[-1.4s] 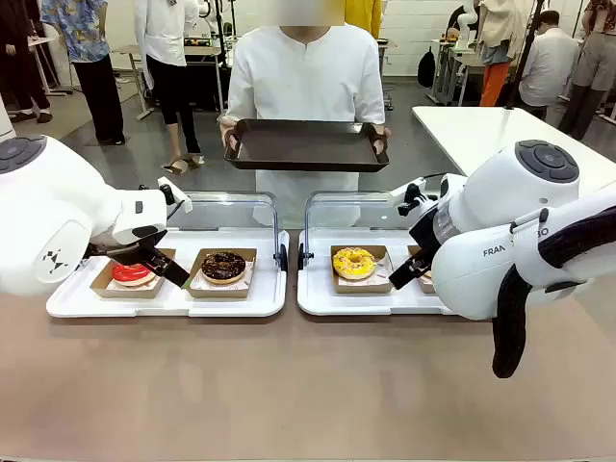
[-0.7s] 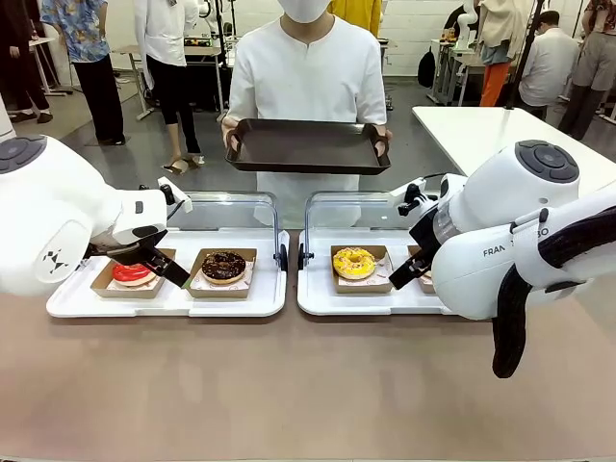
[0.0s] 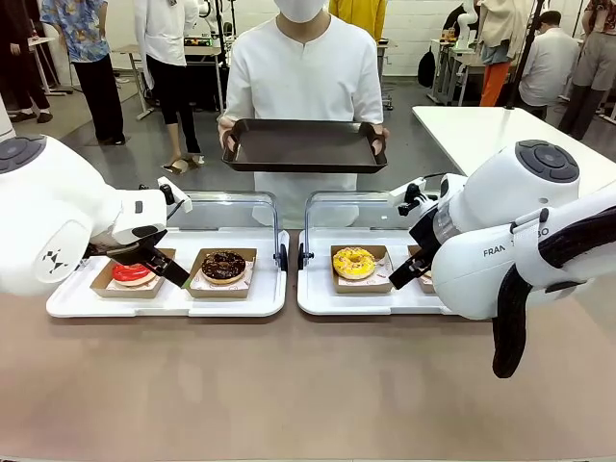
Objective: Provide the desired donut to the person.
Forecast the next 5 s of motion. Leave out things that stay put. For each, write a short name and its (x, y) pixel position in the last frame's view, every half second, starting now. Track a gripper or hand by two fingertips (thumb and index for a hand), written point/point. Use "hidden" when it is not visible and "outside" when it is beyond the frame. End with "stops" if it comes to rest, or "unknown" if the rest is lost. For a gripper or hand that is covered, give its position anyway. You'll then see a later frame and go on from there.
hand on the left: (232, 123)/(230, 144) (233, 123)/(232, 144) (234, 122)/(233, 144) (235, 121)/(234, 143) (235, 120)/(233, 141) (235, 119)/(233, 140) (235, 118)/(232, 139) (235, 118)/(232, 138) (229, 104)/(222, 116) (211, 67)/(194, 58) (216, 103)/(205, 114)
robot's left gripper: (184, 284)/(154, 263) (156, 240)/(124, 216) (82, 207)/(43, 173) (88, 213)/(51, 180) (84, 196)/(75, 186) (10, 146)/(40, 140) outside/(4, 149) outside stops
robot's right gripper: (425, 263)/(393, 284) (437, 218)/(401, 242) (503, 191)/(458, 224) (493, 194)/(450, 225) (527, 154)/(526, 150) (577, 170)/outside outside outside outside stops

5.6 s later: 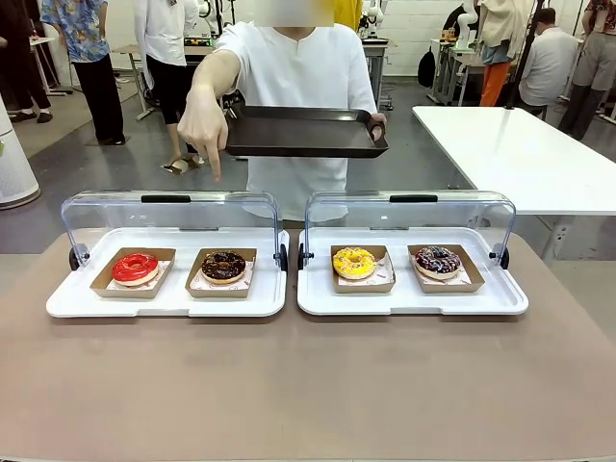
hand on the left: (222, 147)/(218, 180) (216, 148)/(213, 181) (219, 148)/(218, 181) (226, 147)/(225, 180) (232, 148)/(229, 180) (234, 149)/(231, 182) (236, 152)/(232, 183) (232, 155)/(228, 184) stops
robot's left gripper: outside outside outside (13, 190)/(49, 165) (116, 244)/(141, 214) (158, 270)/(177, 238) (158, 271)/(178, 239) (164, 273)/(183, 242) (193, 296)/(212, 267) (191, 296)/(208, 267) (187, 302)/(203, 275)

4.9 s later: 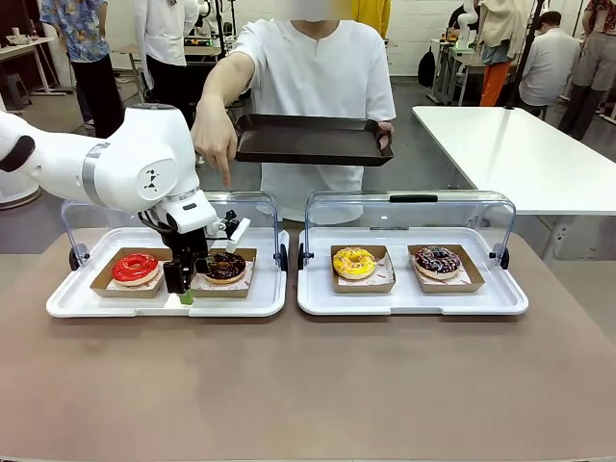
chocolate donut in cardboard box: (222, 271) (222, 271) (223, 271) (223, 270) (223, 269) (223, 269) (202, 254) (180, 221) (204, 161) (216, 139) (220, 143)
black serving tray: (313, 141) (311, 141) (311, 141) (311, 141) (312, 141) (312, 142) (312, 142) (311, 142) (308, 143) (304, 151) (299, 164)
hand on the left: (232, 157)/(228, 186) (232, 158)/(228, 188) (232, 159)/(229, 189) (233, 159)/(230, 189) (234, 160)/(231, 189) (233, 159)/(230, 190) (231, 137)/(226, 158) (229, 109)/(221, 119) (233, 118)/(226, 135) (229, 125)/(222, 149) (218, 133)/(211, 165)
hand on the right: (379, 125)/(383, 143) (379, 125)/(382, 143) (378, 125)/(382, 144) (379, 125)/(383, 144) (379, 125)/(383, 144) (379, 125)/(383, 144) (380, 126)/(384, 145) (382, 126)/(385, 146) (379, 128)/(382, 147) (379, 134)/(382, 154) (384, 143)/(385, 166)
robot's left gripper: (188, 302)/(204, 274) (186, 299)/(199, 271) (193, 295)/(200, 278) (196, 289)/(198, 285) (196, 289)/(197, 286) (195, 289)/(195, 289) (179, 268)/(179, 268) (142, 220)/(143, 220) (158, 139)/(159, 138) (181, 138)/(181, 138) (183, 139)/(183, 138)

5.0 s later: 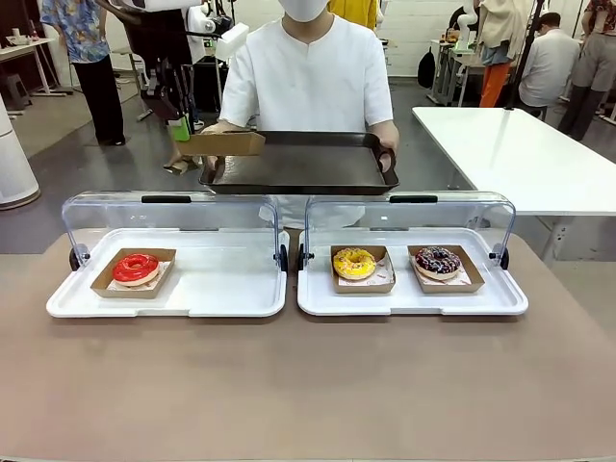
chocolate donut in cardboard box: (220, 143) (219, 144) (219, 144) (224, 117) (243, 132) (248, 135) (249, 140) (249, 146) (249, 152) stops
hand on the left: (218, 133)/(211, 165) (214, 139)/(209, 168) (210, 137)/(206, 167) (207, 138)/(204, 164) (204, 136)/(202, 162) stops
robot's left gripper: (183, 139)/(183, 138) (183, 139)/(183, 138) (183, 139)/(184, 138) (190, 114)/(190, 113) (213, 125)/(214, 124) (222, 129)/(222, 129) (224, 140)/(224, 139) (220, 145)/(231, 132) (218, 145)/(231, 130) (216, 143)/(230, 128) (212, 135)/(227, 119)

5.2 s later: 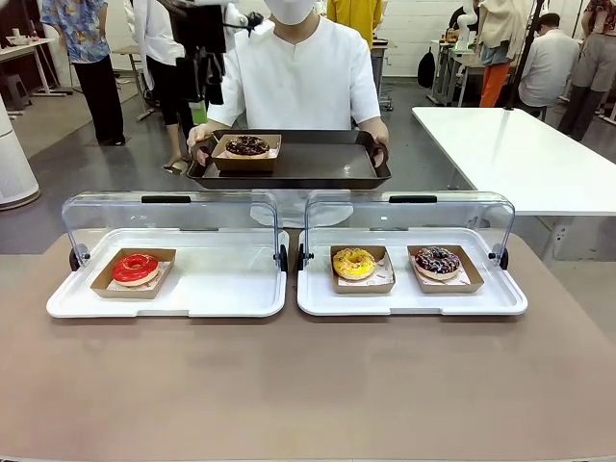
chocolate donut in cardboard box: (246, 152) (244, 154) (243, 155) (249, 152) (254, 149) (258, 145) (263, 145) (264, 140) (265, 139) stops
black serving tray: (290, 160) (287, 161) (286, 162) (292, 160) (298, 157) (299, 152) (300, 152) (300, 148) (303, 146) (306, 145) (310, 144)
hand on the left: (203, 134)/(201, 158) (200, 136)/(198, 161) (199, 137)/(197, 162) (205, 134)/(203, 159) (210, 131)/(210, 156) (217, 127)/(216, 151) (225, 126)/(223, 149) (226, 121)/(224, 145) (197, 132)/(193, 158) (161, 148)/(154, 175) (132, 159)/(123, 188)
hand on the right: (377, 137)/(378, 160) (374, 138)/(375, 161) (372, 139)/(374, 162) (377, 137)/(379, 160) (381, 134)/(383, 157) (379, 132)/(381, 154) (376, 134)/(377, 155) (374, 132)/(377, 152) (376, 130)/(380, 150) (378, 128)/(383, 148) (381, 127)/(386, 147)
robot's left gripper: (201, 123)/(217, 106) (156, 155)/(176, 128) (140, 174)/(160, 142) (142, 174)/(162, 142) (142, 165)/(166, 134) (38, 158)/(68, 127) (34, 218)/(59, 194) (44, 215)/(67, 189) stops

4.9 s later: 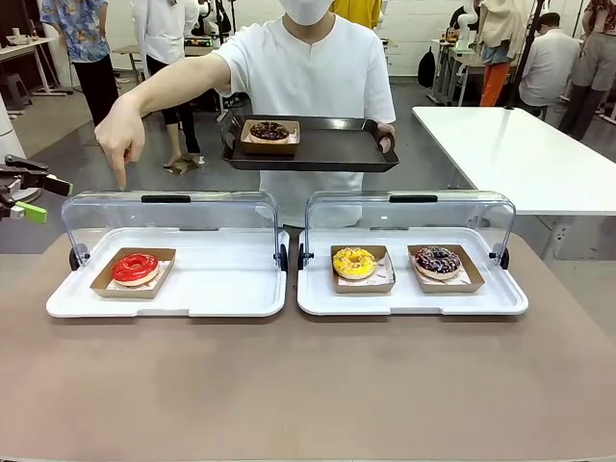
chocolate donut in cardboard box: (269, 137) (272, 140) (264, 142) stops
black serving tray: (309, 143) (312, 146) (303, 149) stops
hand on the left: (132, 160)/(123, 189) (133, 157)/(123, 186) (124, 157)/(117, 187) (117, 156)/(112, 186) (117, 156)/(114, 185) (124, 155)/(120, 186) (130, 155)/(126, 185) stops
robot's left gripper: (46, 217)/(70, 191) (46, 217)/(70, 191) (46, 217)/(70, 191) (46, 217)/(70, 191) (20, 215)/(40, 180) (22, 257)/(49, 217) (71, 282)/(98, 248) (81, 279)/(106, 246) (81, 279)/(106, 247) (81, 286)/(107, 256) (87, 298)/(111, 271)

